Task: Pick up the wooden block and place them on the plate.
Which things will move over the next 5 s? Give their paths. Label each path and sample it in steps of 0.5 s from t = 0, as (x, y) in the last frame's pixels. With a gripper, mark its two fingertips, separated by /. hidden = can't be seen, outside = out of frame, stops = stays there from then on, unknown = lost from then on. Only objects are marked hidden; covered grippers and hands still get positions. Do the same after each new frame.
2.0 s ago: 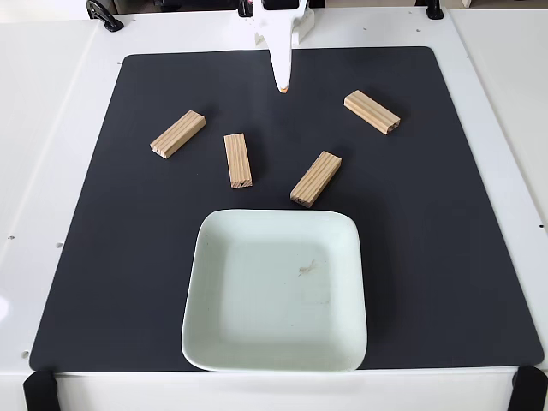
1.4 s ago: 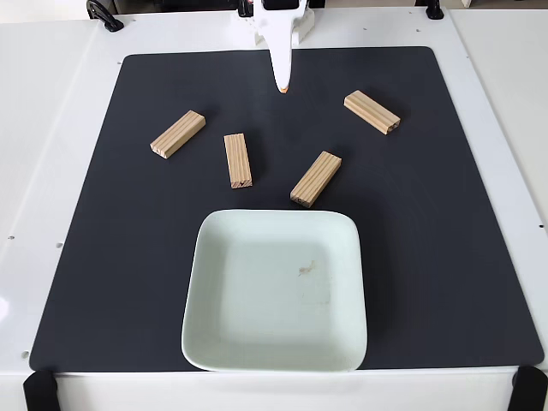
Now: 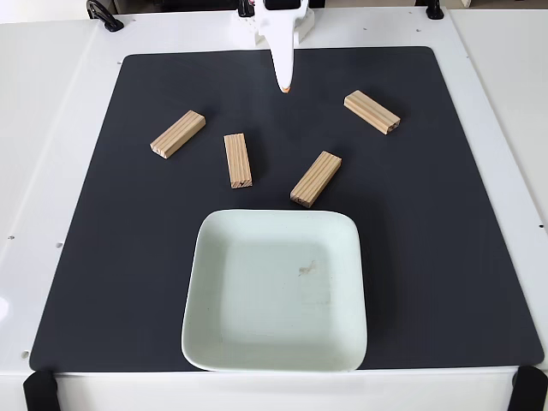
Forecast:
gripper: (285, 95)/(285, 95) (292, 95)/(292, 95) (292, 95)/(292, 95) (286, 95)/(286, 95) (285, 95)/(285, 95) (282, 67)/(282, 67) (206, 5)/(206, 5) (163, 57)/(169, 59) (162, 104)/(191, 121) (175, 122)/(200, 138) (168, 134)/(192, 150)

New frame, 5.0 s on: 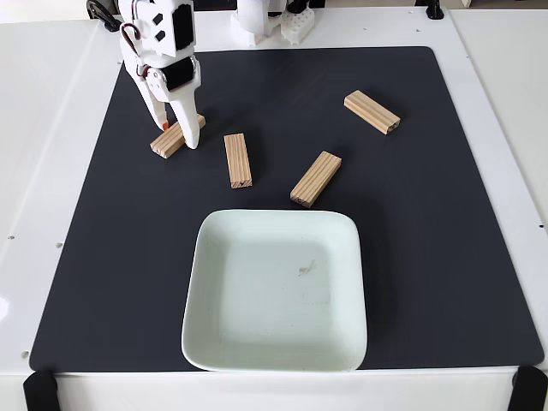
wooden block: (178, 134) (179, 136) (195, 94) (237, 157) (239, 275) (253, 309) (273, 319) (288, 326) (288, 323) stops
gripper: (168, 134)/(192, 150) (171, 138)/(180, 143) (184, 101)/(193, 105) (233, 153)/(238, 153) (230, 295)/(228, 302) (265, 317)/(264, 324) (274, 301)/(274, 309) (273, 276)/(273, 310) (280, 214)/(280, 215) (320, 128)/(320, 128) (326, 102)/(333, 99)

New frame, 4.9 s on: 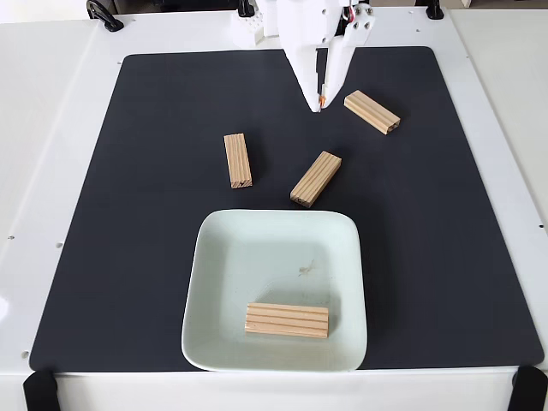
wooden block: (372, 112) (372, 112) (372, 112) (372, 112) (372, 112) (372, 112) (372, 112) (376, 111) (393, 113) (374, 176) (274, 285)
gripper: (321, 110)/(322, 110) (322, 84)/(364, 69) (330, 92)/(368, 76) (344, 99)/(381, 82) (346, 114)/(382, 98) (355, 114)/(390, 98) (353, 118)/(387, 102) (356, 117)/(366, 113) (383, 122)/(399, 120) (372, 186)/(386, 186) (278, 298)/(279, 304)

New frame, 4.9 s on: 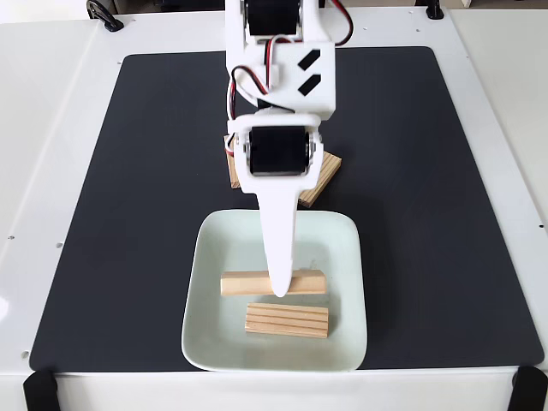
wooden block: (273, 283) (276, 295) (275, 322) (273, 336) stops
wooden block: (316, 179) (316, 179) (316, 179) (316, 179) (316, 179) (316, 179) (316, 179) (316, 179) (316, 179) (313, 177) (315, 151)
gripper: (281, 287)/(282, 292) (281, 306)/(282, 312) (282, 307)/(287, 328) (281, 287)/(287, 311) (278, 174)/(278, 174) (323, 159)/(323, 159) (307, 146)/(314, 149) (298, 159)/(330, 173) (300, 178)/(333, 193) (300, 183)/(316, 189) (304, 170)/(317, 175)

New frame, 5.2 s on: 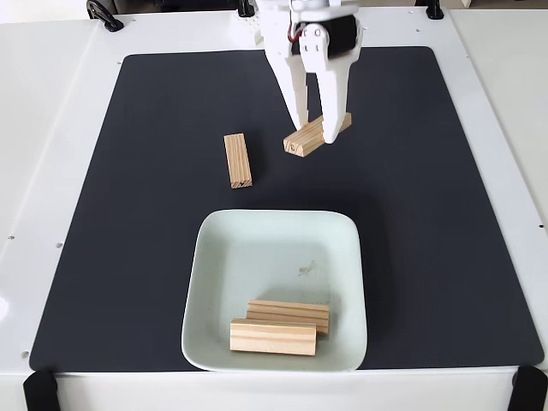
wooden block: (318, 134) (300, 195) (258, 245) (259, 257) (260, 261) (261, 277) stops
gripper: (307, 139)/(320, 143) (290, 203)/(295, 206) (244, 260)/(243, 267) (255, 261)/(253, 269) (256, 262)/(253, 272) (273, 258)/(271, 295) (271, 199)/(271, 199) (242, 143)/(242, 143) (200, 107)/(210, 107) (195, 123)/(252, 120) (203, 139)/(258, 134)

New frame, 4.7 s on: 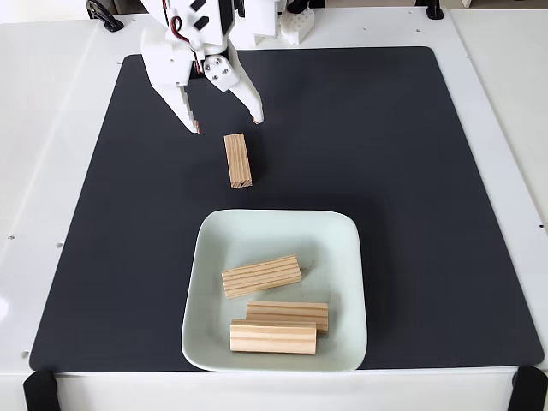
wooden block: (261, 277) (261, 277) (261, 277) (261, 277) (261, 277) (261, 277) (261, 277) (261, 277) (261, 277) (261, 273) (260, 264)
wooden block: (238, 160) (238, 160) (238, 160) (238, 160) (222, 159) (260, 120) (286, 160) (287, 208) (281, 245) (273, 259) (274, 292)
gripper: (199, 131)/(255, 126) (207, 152)/(262, 147) (220, 160)/(273, 152) (218, 169)/(264, 163) (218, 168)/(232, 167) (247, 116)/(261, 119) (280, 158)/(289, 152) (276, 230)/(280, 234) (277, 249)/(279, 255) (269, 250)/(270, 259) (269, 229)/(277, 274)

